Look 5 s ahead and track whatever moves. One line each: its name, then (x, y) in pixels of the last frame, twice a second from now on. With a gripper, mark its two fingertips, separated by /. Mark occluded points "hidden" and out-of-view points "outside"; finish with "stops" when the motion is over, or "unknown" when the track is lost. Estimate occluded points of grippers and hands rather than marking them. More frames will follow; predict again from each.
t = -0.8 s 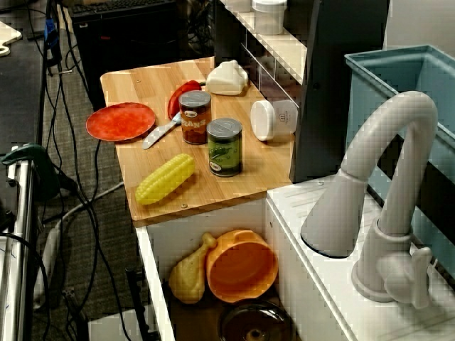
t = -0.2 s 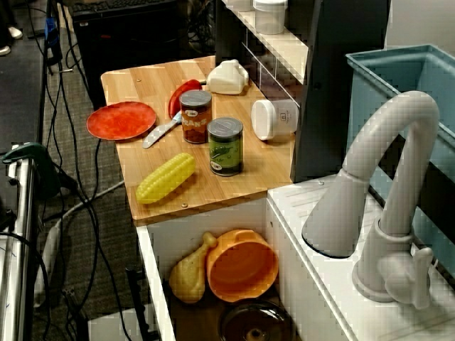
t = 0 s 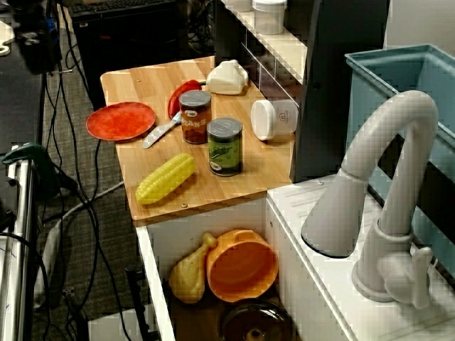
black robot gripper: (41, 72)/(38, 67) (100, 100)/(96, 94) (144, 122)/(140, 117) (162, 136)/(157, 131) (157, 140)/(152, 135) (152, 144)/(147, 138) (148, 144)/(142, 141) (143, 145)/(138, 145) (141, 153)/(134, 155) (146, 160)/(139, 161) (155, 165)/(148, 167)

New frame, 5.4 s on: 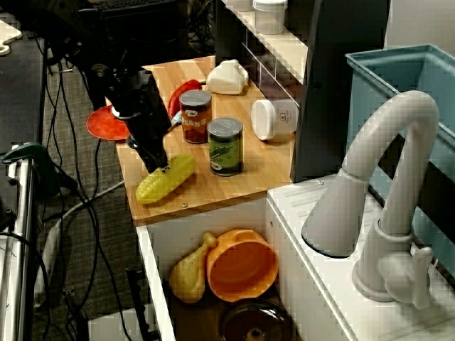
yellow toy corn cob: (166, 179) (176, 190) (188, 220) (193, 297) (193, 318) stops
black robot gripper: (161, 170)/(154, 172) (174, 179)/(166, 181) (168, 189)/(159, 191) (159, 196)/(149, 197) (143, 184)/(135, 181) (125, 166)/(118, 160) (113, 151)/(107, 143) (110, 141)/(104, 130) (142, 112)/(126, 100) (165, 89)/(143, 78) (176, 74)/(154, 64)

